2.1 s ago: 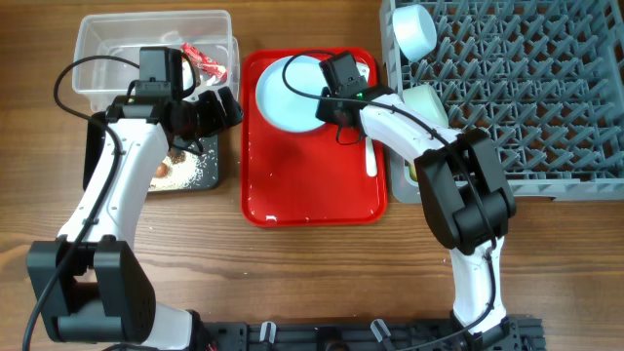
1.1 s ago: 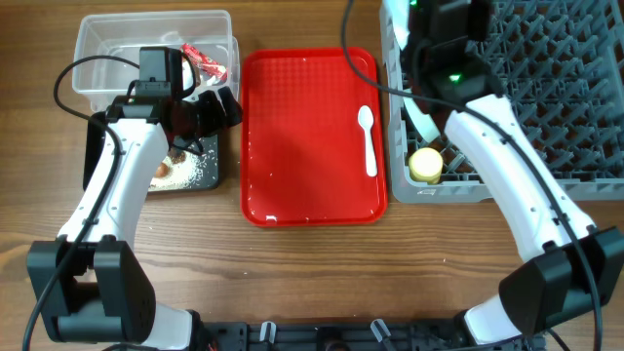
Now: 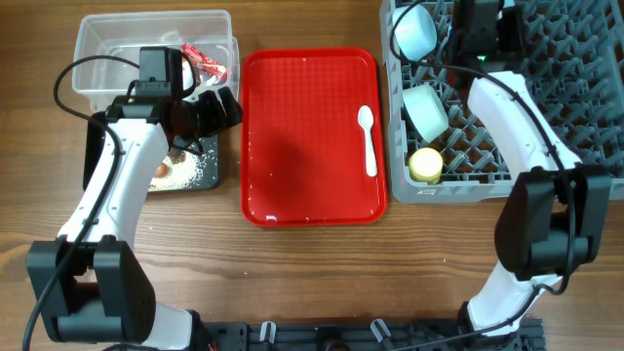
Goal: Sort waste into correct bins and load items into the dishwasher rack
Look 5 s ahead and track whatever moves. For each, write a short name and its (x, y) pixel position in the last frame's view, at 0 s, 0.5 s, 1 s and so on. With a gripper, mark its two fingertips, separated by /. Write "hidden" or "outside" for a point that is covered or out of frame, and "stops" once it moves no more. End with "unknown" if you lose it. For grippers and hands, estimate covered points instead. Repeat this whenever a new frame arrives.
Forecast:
light blue plate: (485, 31) (478, 43) stops
white plastic spoon: (368, 139) (368, 139) (368, 139) (368, 139) (361, 143) (354, 146) (354, 146) (355, 149) (444, 115) (488, 139) (482, 137)
robot's right gripper: (511, 16)/(514, 15) (428, 31)/(480, 16) (329, 121)/(359, 108) (352, 144)/(376, 137) (345, 143)/(364, 138) (344, 146)/(354, 140) (344, 143)/(349, 141) (348, 144)/(351, 143) (475, 92)/(479, 92) (499, 140)/(500, 143) (501, 125)/(502, 131)

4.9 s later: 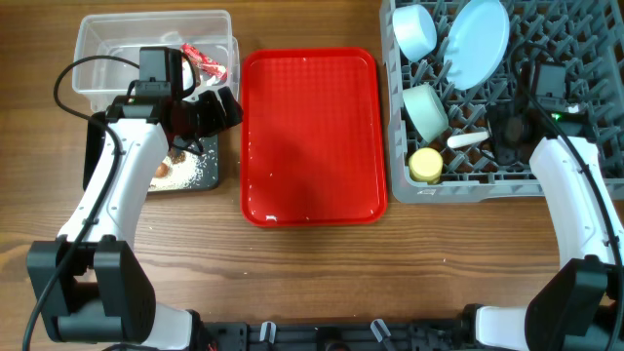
white plastic spoon: (483, 136) (478, 141) (474, 147) (470, 152) stops
robot's left gripper: (201, 130)/(241, 112) (201, 130)/(241, 112) (201, 130)/(241, 111) (201, 130)/(241, 111) (201, 130)/(241, 111) (201, 130)/(241, 111) (200, 127)/(240, 108) (165, 152)/(211, 144) (158, 190)/(202, 182) stops
robot's right gripper: (499, 130)/(499, 134) (495, 112)/(508, 145) (464, 133)/(519, 133) (439, 165)/(498, 143) (426, 188)/(479, 172) stops

